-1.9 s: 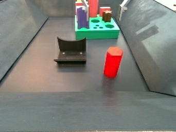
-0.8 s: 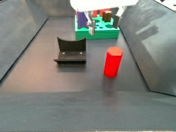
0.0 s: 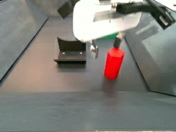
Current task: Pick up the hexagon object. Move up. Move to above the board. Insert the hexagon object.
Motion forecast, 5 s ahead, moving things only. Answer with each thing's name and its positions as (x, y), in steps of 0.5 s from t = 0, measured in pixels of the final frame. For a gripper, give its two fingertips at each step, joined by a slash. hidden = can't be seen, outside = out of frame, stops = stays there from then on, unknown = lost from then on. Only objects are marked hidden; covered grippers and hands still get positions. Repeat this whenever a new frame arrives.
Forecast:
red hexagonal prism: (114, 63) (114, 63) (113, 64) (113, 65) (113, 63) (116, 55) (116, 43) (118, 27) (120, 10) hidden hidden
gripper: (96, 56)/(114, 48) (101, 63)/(119, 55) (106, 65)/(116, 59) (108, 64)/(115, 60) (109, 62)/(116, 58) (109, 55)/(118, 51) (110, 41)/(119, 38) (111, 25)/(121, 23) (113, 1)/(125, 0) outside outside

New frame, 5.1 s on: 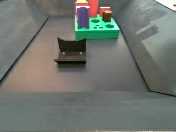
red hexagonal prism: hidden hidden hidden hidden hidden hidden (107, 1) (110, 6) (112, 11) (112, 15) (112, 16)
gripper: outside outside outside outside outside outside outside (106, 1)/(114, 1) (109, 10)/(116, 10) (109, 13)/(116, 13) (108, 13)/(115, 13)

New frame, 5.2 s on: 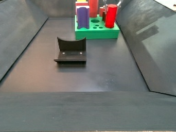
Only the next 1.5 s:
red hexagonal prism: (111, 16) (111, 16) (114, 17) (117, 18)
green shape board with pegs: (97, 28) (97, 28) (99, 28) (101, 28)
gripper: (107, 13)/(114, 13) (107, 14)/(114, 14) (109, 15)/(116, 15) (113, 17)/(119, 17)

